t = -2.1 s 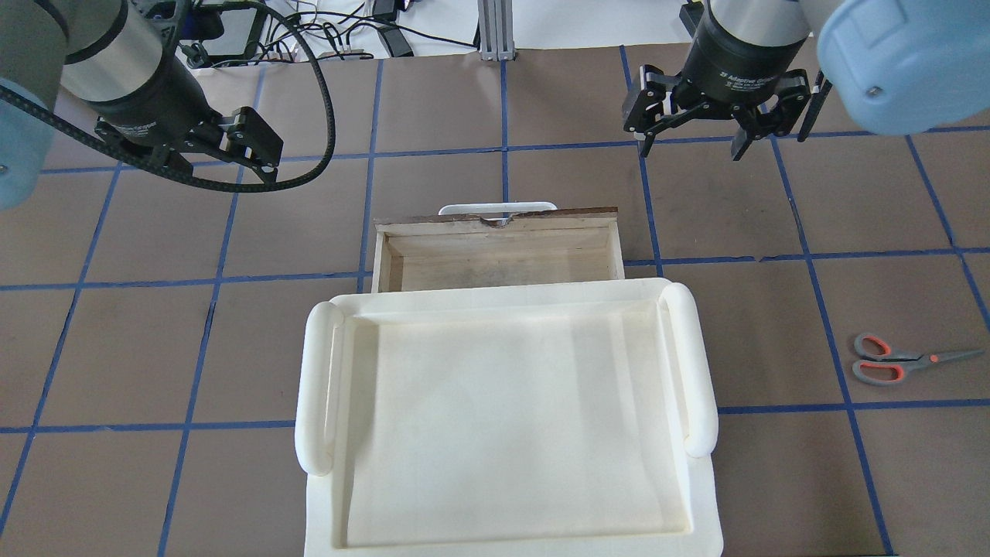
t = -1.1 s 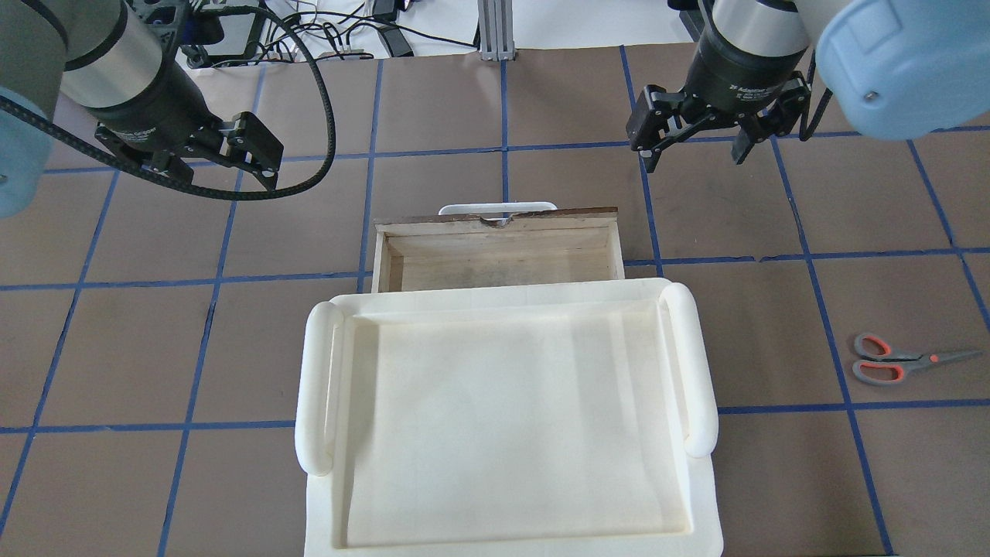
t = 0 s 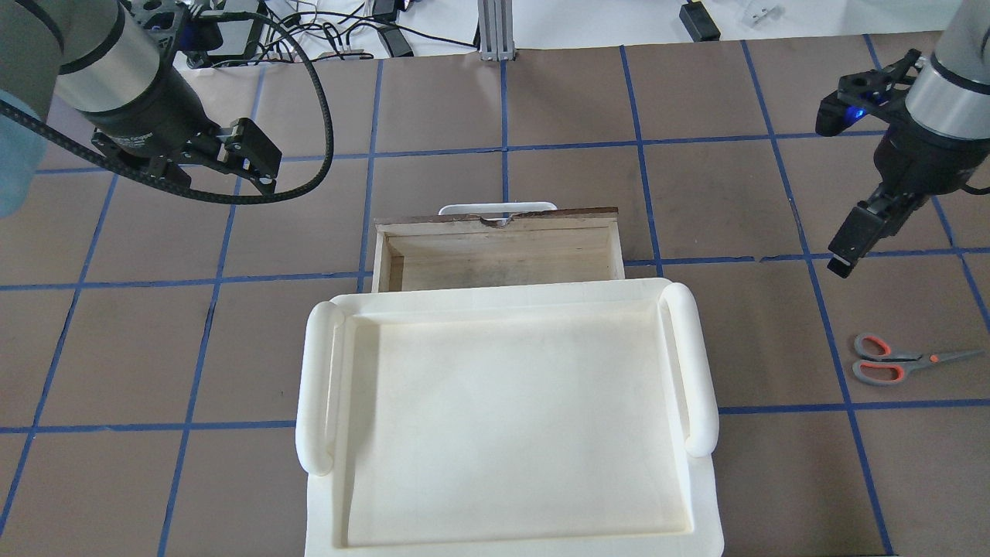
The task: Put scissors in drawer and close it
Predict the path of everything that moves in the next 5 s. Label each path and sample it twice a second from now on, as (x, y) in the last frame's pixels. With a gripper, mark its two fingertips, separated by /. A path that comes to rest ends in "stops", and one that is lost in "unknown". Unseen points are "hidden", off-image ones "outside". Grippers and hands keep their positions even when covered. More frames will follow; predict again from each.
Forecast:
robot's right gripper: (845, 269)/(896, 231) (934, 337)/(953, 287) (980, 394)/(978, 333) (979, 404)/(967, 341) (965, 402)/(951, 341) (959, 404)/(942, 344) (956, 407)/(938, 349) (948, 401)/(934, 358) (945, 390)/(939, 372) (949, 388)/(943, 369) (957, 406)/(939, 352)

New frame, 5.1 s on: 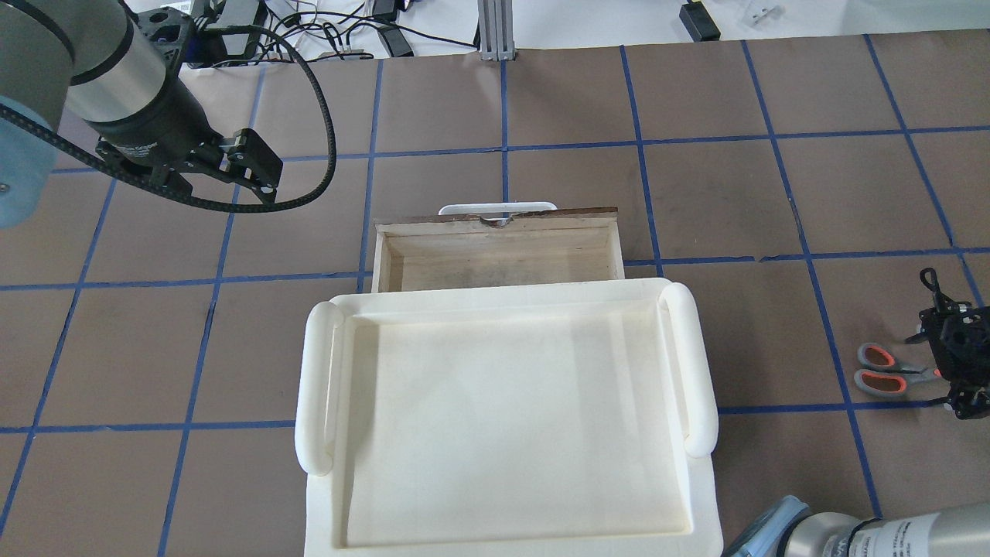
orange and grey scissors: (913, 373) (913, 373) (913, 372) (919, 361) (929, 314) (926, 238) (853, 187) (707, 195) (610, 212) (519, 229) (468, 243)
robot's right gripper: (958, 407)/(939, 350) (950, 397)/(939, 362) (947, 391)/(939, 368) (956, 377)/(949, 359) (969, 332)/(961, 313) (970, 253)/(961, 233) (891, 196)/(881, 176) (746, 204)/(739, 185) (619, 234)/(615, 215) (517, 245)/(516, 227) (496, 256)/(496, 237)

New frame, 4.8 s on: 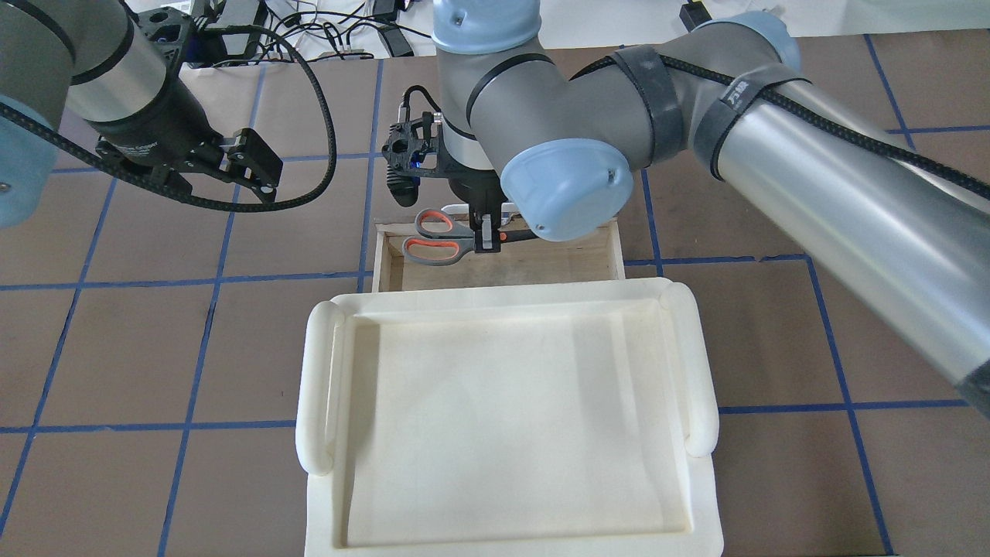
orange and grey scissors: (467, 238) (470, 250) (472, 260) (480, 266) (487, 273) stops
robot's left gripper: (192, 196)/(270, 199) (193, 196)/(270, 199) (192, 196)/(270, 198) (183, 193)/(261, 195) (174, 191)/(251, 193) (178, 193)/(256, 195) (178, 195)/(255, 197) (178, 194)/(256, 196) (179, 186)/(255, 188) (191, 172)/(266, 174) (259, 150)/(330, 149)
robot's right gripper: (497, 250)/(497, 232) (498, 262)/(497, 244) (502, 273)/(502, 255) (504, 280)/(503, 262) (506, 289)/(505, 256) (506, 293)/(506, 239) (502, 270)/(510, 210) (535, 227)/(561, 163) (640, 180)/(683, 118) (681, 176)/(743, 126) (677, 165)/(754, 131)

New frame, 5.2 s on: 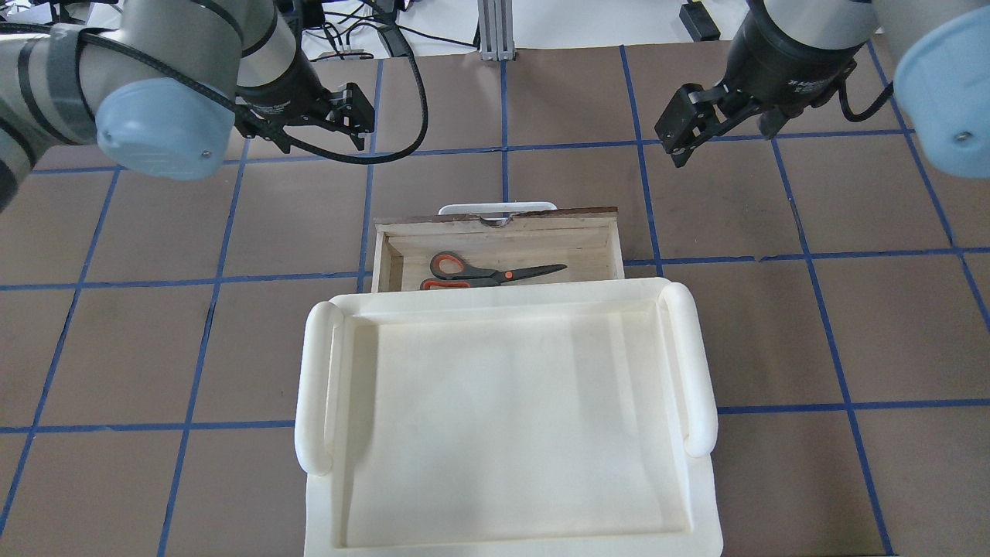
orange and grey scissors: (487, 274) (487, 274) (487, 274) (487, 274) (487, 274) (487, 274) (487, 278) (486, 287) (484, 297) hidden hidden
wooden drawer with white handle: (498, 257) (498, 257) (498, 257) (498, 257) (498, 257) (498, 257) (498, 261) (497, 270) (495, 279) (495, 287) (495, 289)
robot's left gripper: (291, 147)/(359, 144) (371, 162)/(433, 160) (418, 181)/(475, 180) (429, 203)/(485, 203) (427, 210)/(484, 207) (427, 213)/(485, 208) (424, 217)/(482, 211) (420, 226)/(480, 218) (417, 235)/(478, 228) (416, 248)/(477, 239) (420, 247)/(479, 235)
robot's right gripper: (682, 159)/(766, 134) (687, 149)/(779, 143) (675, 148)/(767, 150) (675, 152)/(767, 154) stops

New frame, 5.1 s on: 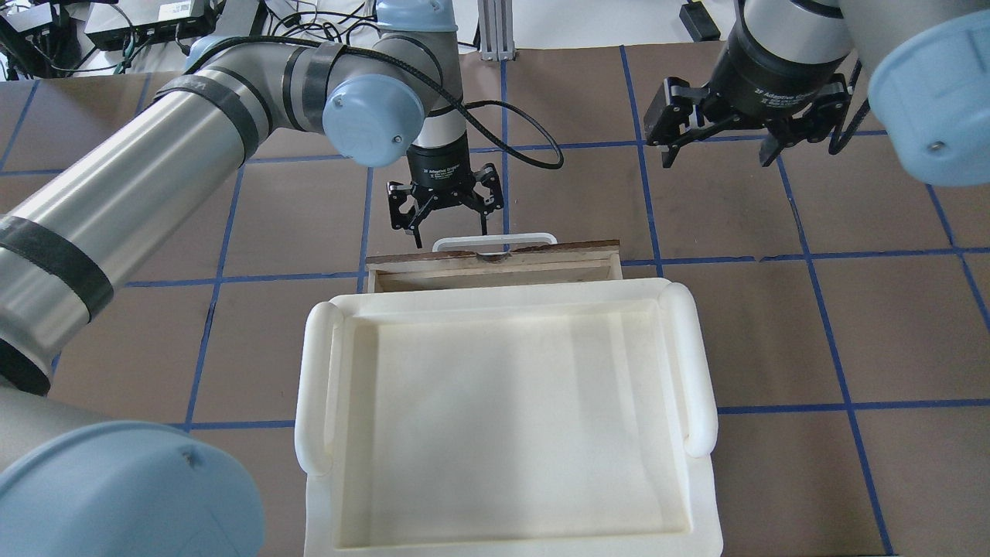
wooden drawer with white handle: (495, 289) (495, 289) (495, 290) (495, 301) (495, 312) (495, 321) (495, 330) (495, 336) hidden hidden hidden
robot's left gripper: (421, 245)/(480, 233) (425, 248)/(485, 236) (423, 259)/(483, 244) (421, 270)/(481, 255) (418, 280)/(479, 265) (417, 292)/(478, 277) (414, 304)/(475, 289) (414, 313)/(475, 297) stops
robot's right gripper: (674, 161)/(765, 160) (674, 172)/(764, 171) (674, 172)/(763, 172) (674, 156)/(765, 156) (680, 145)/(771, 145) (680, 134)/(771, 133) stops

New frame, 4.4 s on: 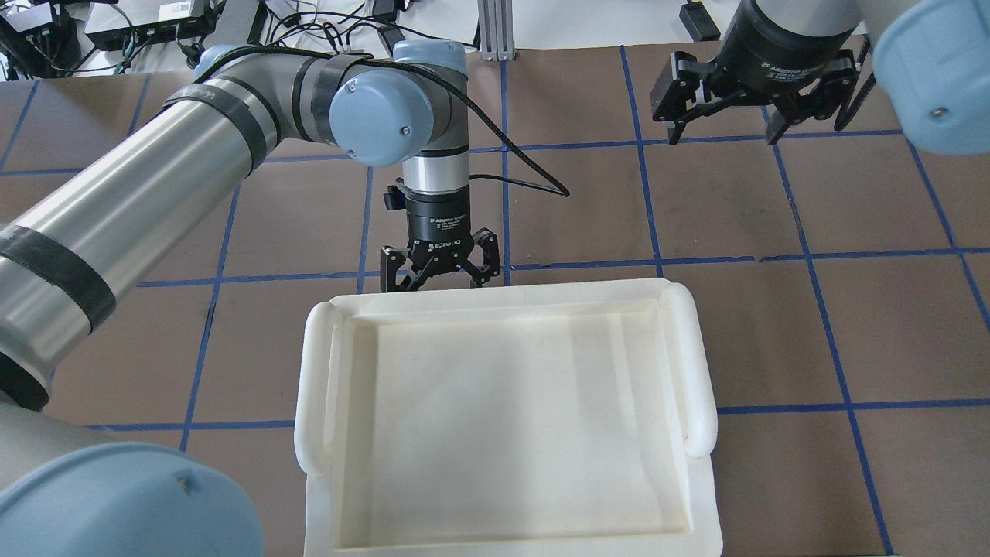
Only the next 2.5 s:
robot's left gripper: (412, 323)/(473, 308) (412, 323)/(473, 309) (405, 281)/(465, 264) (332, 167)/(398, 162) (235, 98)/(308, 99) (196, 108)/(272, 112)

